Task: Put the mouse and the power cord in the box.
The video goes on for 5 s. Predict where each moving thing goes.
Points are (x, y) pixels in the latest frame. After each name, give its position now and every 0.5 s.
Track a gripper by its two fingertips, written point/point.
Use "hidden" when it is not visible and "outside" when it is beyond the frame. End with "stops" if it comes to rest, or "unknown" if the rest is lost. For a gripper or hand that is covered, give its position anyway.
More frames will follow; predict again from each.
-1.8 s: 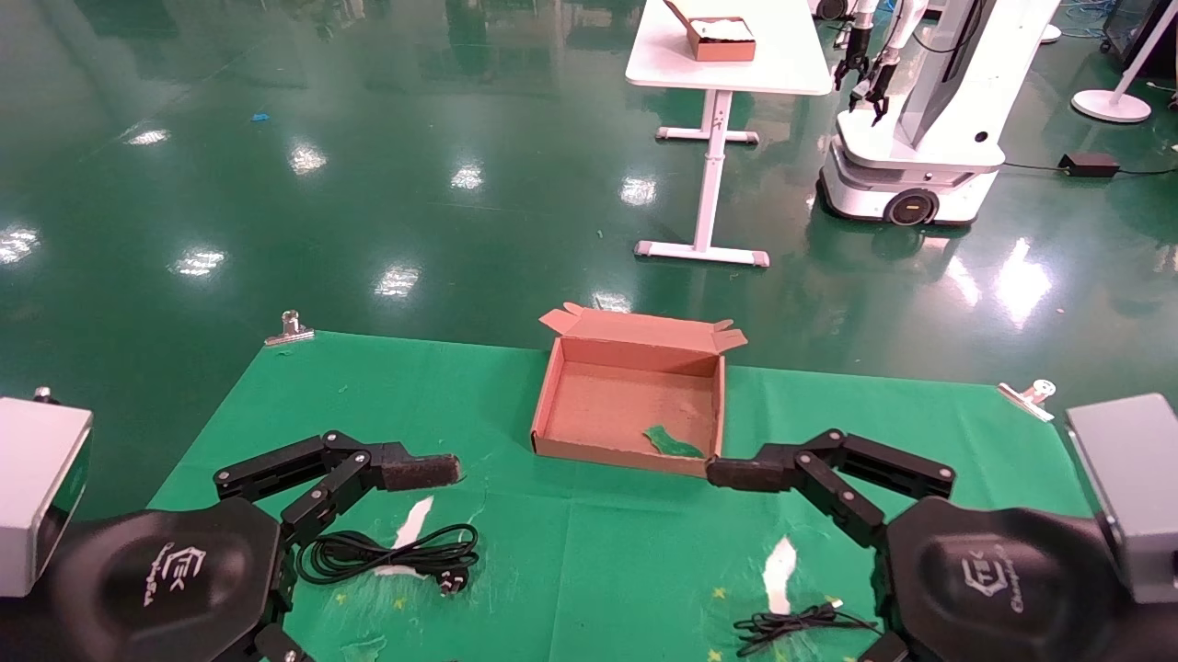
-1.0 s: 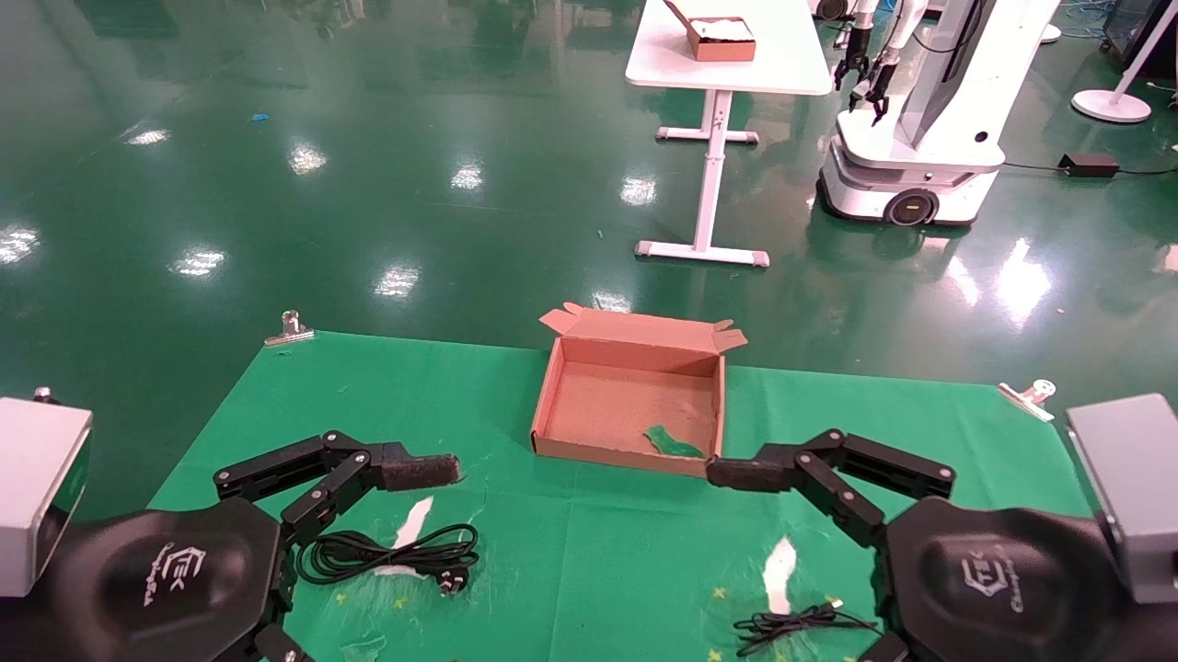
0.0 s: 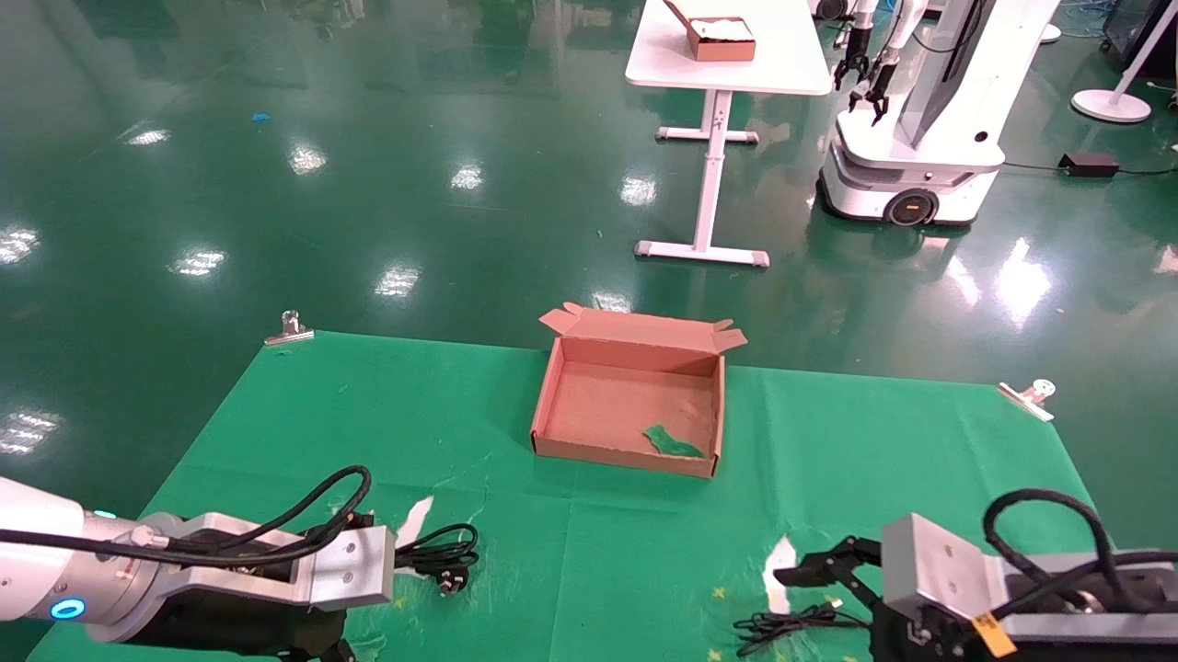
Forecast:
black coiled power cord: (387, 557) (387, 557) (387, 557) (387, 557) (387, 557) (387, 557) (387, 557) (386, 550) (385, 541) (380, 527) (396, 496)
black wired mouse: hidden hidden hidden hidden (964, 620) (964, 620) (964, 620) (964, 620) (963, 620) (963, 620) (946, 594)
robot's left gripper: outside/(400, 575) (387, 602)/(390, 526) (392, 575)/(393, 505) (390, 572)/(392, 504) (390, 572)/(392, 503) (390, 572)/(392, 504) (391, 569)/(392, 507) (393, 558)/(393, 519) (394, 545)/(394, 532) (391, 536)/(392, 527) (402, 500)/(402, 491)
robot's right gripper: outside/(781, 579) outside/(777, 594) outside/(798, 608) outside/(868, 629) (824, 645)/(817, 564) (806, 641)/(801, 565) (806, 637)/(800, 569) (800, 627)/(797, 582) (796, 612)/(795, 597) (796, 608)/(795, 600) (802, 529)/(802, 522)

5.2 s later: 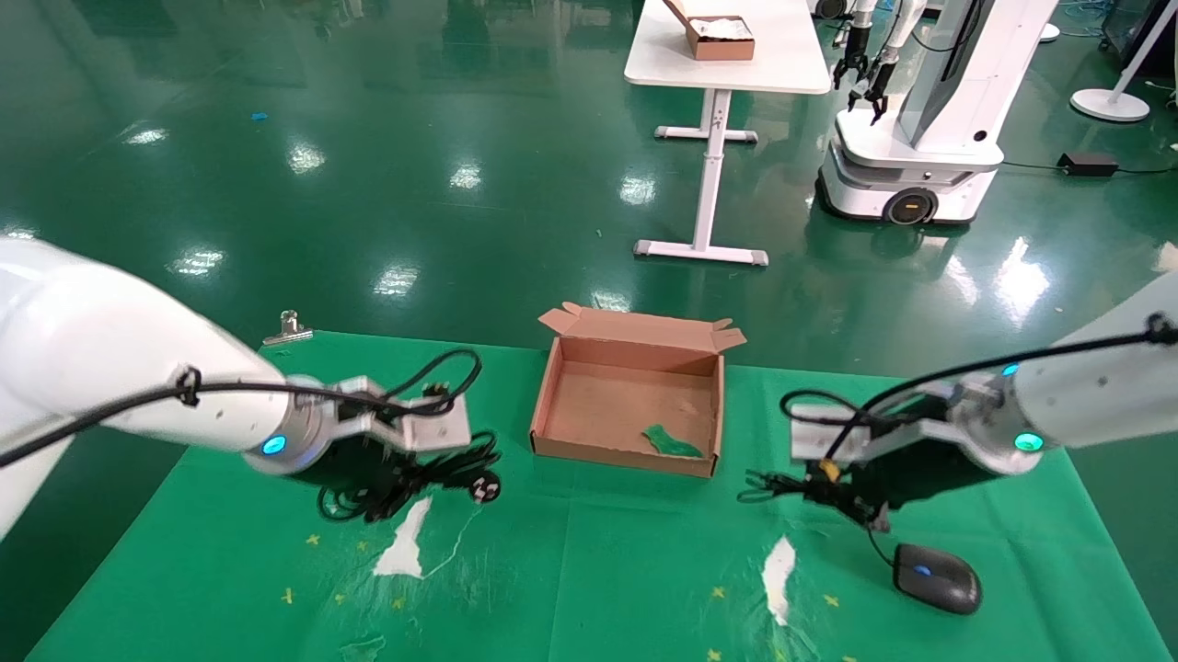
black coiled power cord: (409, 480) (558, 393) (620, 392) (620, 403) (620, 421) stops
black wired mouse: (935, 577) (887, 513) (865, 456) (867, 475) (855, 467) (757, 447) (659, 427) (620, 419) stops
robot's left gripper: (430, 479)/(429, 470) (549, 408)/(548, 398) (603, 380)/(603, 371) (607, 372)/(608, 361) (552, 340)/(550, 315) (378, 315)/(358, 267) (366, 321)/(340, 260) stops
robot's right gripper: (811, 484)/(811, 478) (851, 404)/(852, 398) (884, 368)/(885, 362) (864, 362)/(864, 356) (820, 337)/(821, 330) (712, 315)/(711, 309) (604, 320)/(603, 314) (630, 328)/(629, 322) (646, 329)/(646, 320) (645, 337)/(643, 310) (635, 392)/(639, 337)

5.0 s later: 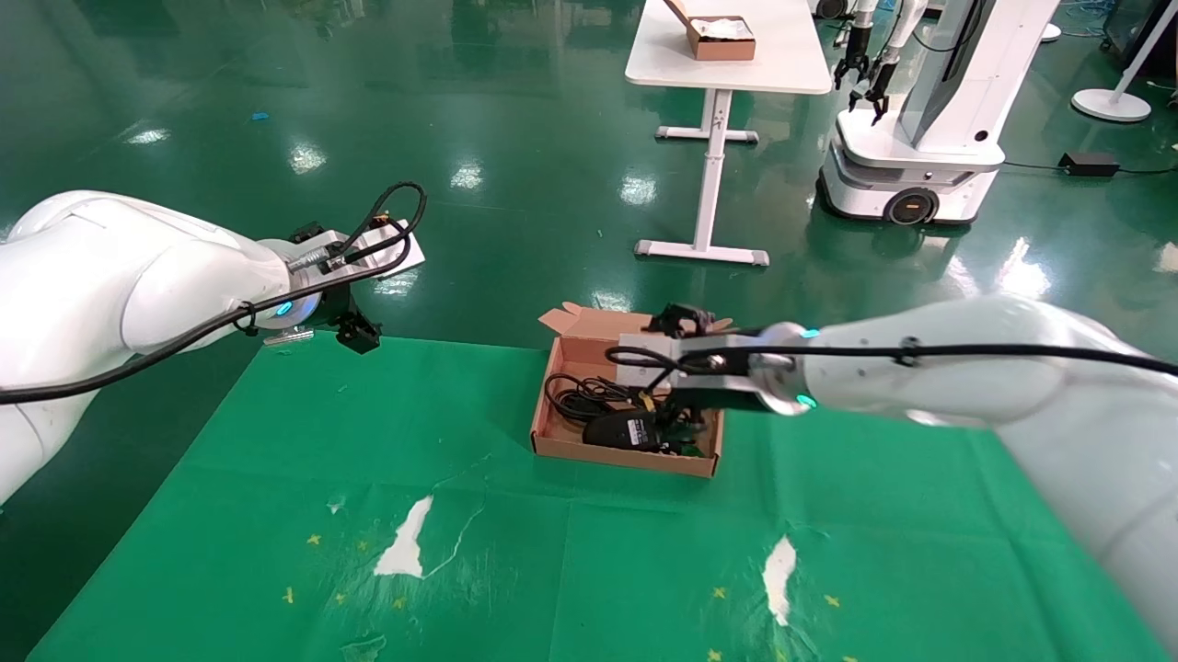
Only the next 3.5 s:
robot's left gripper: (365, 322)/(339, 260) (365, 322)/(339, 260) (384, 365)/(356, 306) (459, 490)/(428, 437) (523, 549)/(491, 491) (526, 571)/(502, 485) (443, 659)/(442, 494) outside/(434, 498)
robot's right gripper: (633, 397)/(638, 341) (612, 457)/(635, 387) (619, 485)/(650, 405) (668, 548)/(693, 433) (718, 633)/(728, 474) stops

